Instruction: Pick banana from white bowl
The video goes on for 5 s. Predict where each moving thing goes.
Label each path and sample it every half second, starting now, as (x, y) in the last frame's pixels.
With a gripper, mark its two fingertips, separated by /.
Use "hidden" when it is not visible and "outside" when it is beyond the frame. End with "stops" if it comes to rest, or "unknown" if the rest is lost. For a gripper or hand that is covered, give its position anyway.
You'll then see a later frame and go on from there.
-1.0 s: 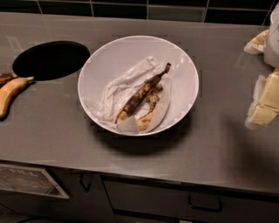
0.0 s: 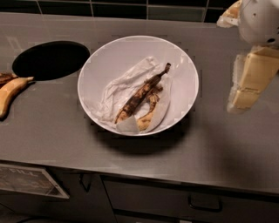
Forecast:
robot gripper: (220, 24)/(234, 110) (192, 17)/(214, 106) (176, 12)/(204, 101) (159, 13)/(189, 97) (151, 24)/(178, 94) (145, 35)/(171, 93) (138, 37)/(167, 96) (131, 40)/(163, 100) (122, 48)/(151, 100) (122, 60)/(147, 103) (125, 68)/(146, 106)

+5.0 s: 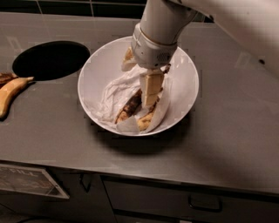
dark overripe banana: (141, 95) (141, 95) (141, 95) (141, 95) (141, 95) (141, 95) (140, 94) (139, 93) (139, 94) (137, 90) (132, 84)
robot gripper: (125, 68)/(146, 106) (125, 70)/(146, 107) (126, 74)/(144, 107) (126, 79)/(142, 108) (126, 81)/(142, 108) (127, 84)/(141, 109) (129, 90)/(139, 106) (130, 91)/(137, 105) (130, 92)/(137, 105) (128, 86)/(135, 99) (123, 77)/(131, 91)

